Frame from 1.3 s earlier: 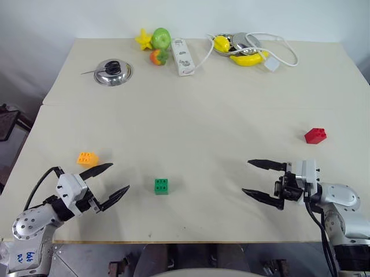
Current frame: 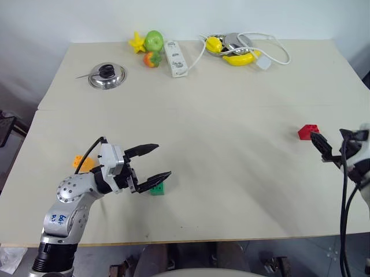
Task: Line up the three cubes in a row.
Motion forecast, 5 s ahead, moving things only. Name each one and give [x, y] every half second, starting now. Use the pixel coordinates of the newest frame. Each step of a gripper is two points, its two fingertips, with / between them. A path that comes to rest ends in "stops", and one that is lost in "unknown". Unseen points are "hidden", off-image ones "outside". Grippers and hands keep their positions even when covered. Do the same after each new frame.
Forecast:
red toy cube: [309, 133] [296, 133] [279, 134] [252, 149] [241, 154] stops
green toy cube: [157, 188] [157, 187] [156, 187] [156, 187] [156, 187] [157, 187] [157, 186] [164, 182] [183, 169] [202, 155] [206, 150]
left gripper: [159, 145]/[172, 171] [158, 146]/[171, 173] [156, 147]/[169, 173] [151, 149]/[165, 174] [143, 151]/[158, 175] [108, 179]/[124, 202] [126, 180]/[136, 207] [162, 170]/[165, 196] [182, 159]/[184, 179] [202, 148]/[203, 162] [185, 131]/[186, 154]
right gripper: [339, 129]/[310, 132] [308, 127]/[293, 133] [284, 126]/[273, 138] [250, 141]/[247, 155] [234, 143]/[237, 162] [242, 163]/[247, 192] [251, 170]/[255, 204] [261, 170]/[262, 203] [273, 169]/[268, 201] [284, 169]/[274, 198] [272, 159]/[263, 188]

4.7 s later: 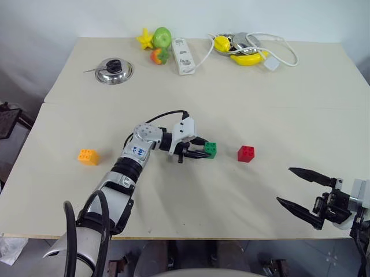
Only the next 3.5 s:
orange toy cube: [88, 157] hidden [88, 158] [88, 158] [88, 159] [113, 155] [141, 153] [169, 151]
left gripper: [210, 143]/[211, 155] [168, 123]/[169, 153] [47, 181]/[76, 189] [66, 167]/[94, 170] [82, 157]/[98, 158] [102, 149]/[115, 156] [127, 142]/[134, 157] [151, 134]/[153, 158]
right gripper: [288, 168]/[276, 197] [261, 152]/[254, 182] [234, 150]/[232, 185] [243, 154]/[240, 186] [242, 162]/[239, 194] [258, 160]/[252, 192] [274, 159]/[265, 189] [291, 158]/[279, 186]

